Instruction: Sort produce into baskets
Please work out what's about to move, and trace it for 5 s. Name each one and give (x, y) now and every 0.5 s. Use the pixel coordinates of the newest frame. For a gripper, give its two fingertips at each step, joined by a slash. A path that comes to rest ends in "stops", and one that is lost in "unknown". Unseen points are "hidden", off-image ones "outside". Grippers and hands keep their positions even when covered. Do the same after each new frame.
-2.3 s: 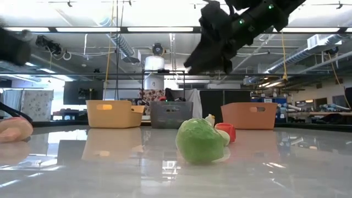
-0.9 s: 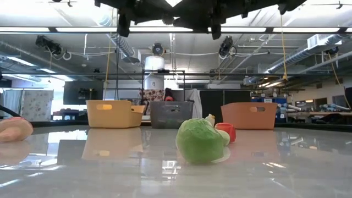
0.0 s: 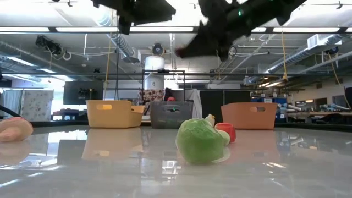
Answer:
small red and pale toy vegetable: (181, 53) (216, 79) (238, 91) hidden hidden hidden hidden hidden hidden hidden hidden
red and peach toy vegetable: (14, 130) (14, 130) (14, 130) (14, 130) (14, 130) (22, 127) (67, 106) (118, 54) (169, 2) (179, 12) (219, 56)
robot's left gripper: (173, 18)/(176, 13) (143, 71)/(148, 68) (111, 90)/(109, 85) (77, 102)/(68, 94) (36, 107)/(11, 99) (32, 127)/(8, 122) (93, 94)/(92, 93) (161, 4)/(160, 2) outside outside (160, 35)/(158, 32)
robot's right gripper: (180, 54)/(180, 54) (217, 84)/(218, 84) (239, 97)/(242, 96) (229, 97)/(238, 97) (210, 79)/(218, 83) (208, 75)/(216, 79) (201, 62)/(208, 70) (191, 2)/(194, 24) outside/(173, 9) (173, 11)/(173, 11) (222, 62)/(222, 62)

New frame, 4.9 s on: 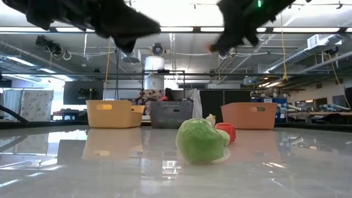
red and peach toy vegetable: (213, 48) (240, 90) hidden hidden hidden hidden hidden hidden hidden hidden hidden
red toy vegetable: (225, 133) (225, 133) (225, 133) (225, 133) (225, 133) (218, 108) (238, 75) hidden hidden hidden hidden
robot's left gripper: (161, 28)/(160, 25) (156, 31)/(153, 27) (175, 68)/(173, 63) (200, 98)/(197, 96) (203, 99)/(201, 98) (202, 104)/(202, 101) (197, 116)/(194, 113) (198, 114)/(198, 115) (197, 117)/(199, 115) (198, 116)/(195, 115) (202, 105)/(198, 105)
robot's right gripper: (210, 50)/(210, 50) (243, 88)/(246, 86) (227, 85)/(236, 86) (222, 90)/(223, 98) (228, 129)/(221, 132) (219, 113)/(219, 114) (241, 78)/(242, 77) (245, 89)/(251, 87) (243, 95)/(247, 95) (231, 84)/(235, 85) (227, 78)/(230, 80)

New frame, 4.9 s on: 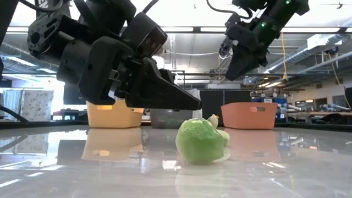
cream toy vegetable: (210, 127) (210, 127) (216, 116) (224, 96) (233, 80) (242, 76) hidden hidden hidden hidden hidden
red and peach toy vegetable: hidden hidden hidden hidden (180, 135) (180, 135) (180, 135) (181, 135) (186, 137) hidden (207, 58)
green vegetable with pale stalk: (215, 136) (215, 136) hidden hidden hidden hidden hidden hidden (216, 134) (222, 134) (225, 133)
robot's left gripper: (201, 107)/(198, 107) (208, 128)/(204, 131) (211, 129)/(210, 129) (224, 88)/(224, 88) (224, 84)/(224, 84) (220, 104)/(220, 98) (220, 103)/(219, 97) (213, 91)/(198, 77) (200, 133)/(187, 139) (192, 165)/(191, 168) (215, 64)/(215, 64)
robot's right gripper: (227, 78)/(231, 80) (227, 78)/(230, 80) (230, 82)/(233, 86) (225, 69)/(225, 83) (224, 77)/(224, 79) (235, 74)/(236, 74) (250, 80)/(252, 80) (244, 76)/(250, 78) (240, 66)/(245, 72) (239, 58)/(244, 64) (243, 51)/(246, 60)

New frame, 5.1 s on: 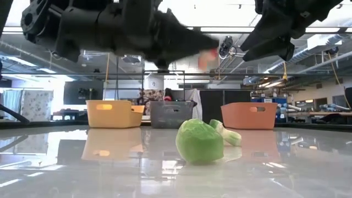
red and peach toy vegetable: (207, 58) (211, 33) (213, 18) (212, 18) (213, 20) (221, 43) (245, 78) (248, 92) hidden hidden hidden
green vegetable with pale stalk: (225, 133) (225, 133) (225, 133) (225, 133) (225, 133) (225, 133) (225, 133) (225, 133) (226, 133) (227, 133) (234, 134)
robot's left gripper: (217, 47)/(218, 47) (217, 15)/(217, 14) (218, 6)/(218, 4) (219, 7)/(219, 5) (218, 18)/(219, 5) (218, 27)/(221, 11) (214, 78)/(219, 68) (210, 92)/(215, 84) (210, 84)/(203, 73) (210, 97)/(203, 97) (223, 137)/(219, 141)
robot's right gripper: (242, 51)/(245, 61) (225, 49)/(227, 60) (220, 26)/(221, 44) (210, 22)/(212, 34) (212, 27)/(212, 27) (222, 48)/(222, 48) (248, 82)/(248, 82) (250, 89)/(253, 89) (236, 84)/(244, 88) (224, 44)/(229, 55) (221, 57)/(226, 68)

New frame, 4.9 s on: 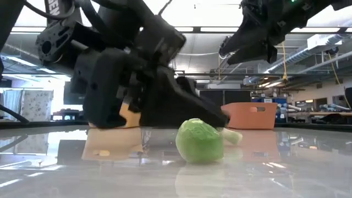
green vegetable with pale stalk: (227, 134) (261, 133) (275, 133) (283, 134) (267, 108) (247, 83) hidden hidden hidden hidden hidden
light green toy lettuce: (200, 141) (200, 141) (200, 141) (200, 143) (200, 142) (200, 141) (200, 141) (200, 141) (200, 141) (200, 141) (214, 145)
robot's left gripper: (229, 120)/(224, 123) (226, 130)/(226, 130) (224, 134)/(225, 134) (223, 136)/(224, 136) (222, 138)/(222, 139) (222, 138)/(222, 138) (221, 140)/(221, 139) (215, 140)/(215, 140) (185, 103)/(178, 100) (202, 134)/(168, 138) (207, 134)/(180, 138)
robot's right gripper: (223, 53)/(228, 64) (227, 67)/(231, 79) (288, 106)/(268, 122) (277, 128)/(270, 130) (260, 110)/(260, 110) (235, 71)/(235, 71) (243, 85)/(244, 85) (237, 83)/(244, 83) (244, 86)/(250, 88) (249, 77)/(254, 81) (249, 77)/(254, 81)

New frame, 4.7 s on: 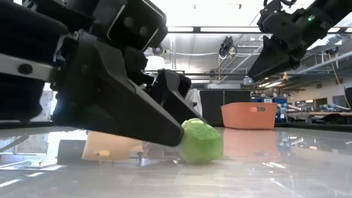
light green toy lettuce: (200, 141) (223, 148) (252, 114) (254, 88) (258, 68) (251, 80) (243, 85) (246, 102) hidden hidden hidden
robot's left gripper: (205, 136)/(175, 139) (218, 161)/(196, 170) (242, 128)/(241, 129) (250, 95)/(251, 94) (254, 75)/(255, 74) (248, 85)/(253, 80) (236, 110)/(247, 103) (232, 120)/(243, 117) (234, 121)/(244, 118) (229, 123)/(239, 123) (231, 118)/(242, 117)
robot's right gripper: (249, 77)/(254, 81) (249, 77)/(253, 81) (253, 79)/(255, 88) (261, 67)/(258, 84) (256, 63)/(255, 80) (252, 77)/(252, 77) (243, 80)/(244, 80) (244, 83)/(250, 82) (262, 68)/(259, 81) outside outside

